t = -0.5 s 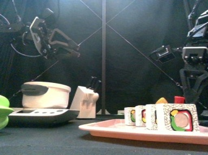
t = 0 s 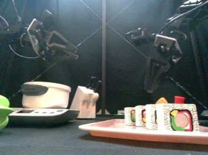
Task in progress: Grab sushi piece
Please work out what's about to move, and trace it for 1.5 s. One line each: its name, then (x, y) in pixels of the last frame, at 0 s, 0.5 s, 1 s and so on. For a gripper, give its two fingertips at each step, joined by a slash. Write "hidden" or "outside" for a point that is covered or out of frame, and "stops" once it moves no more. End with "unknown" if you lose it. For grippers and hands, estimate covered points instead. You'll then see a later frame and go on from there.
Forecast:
robot's left gripper: (77, 56)/(76, 47) (72, 54)/(70, 45) (71, 55)/(70, 45) (70, 56)/(69, 47)
robot's right gripper: (145, 82)/(149, 86) (133, 97)/(135, 96) (131, 104)/(133, 102) (127, 104)/(129, 103)

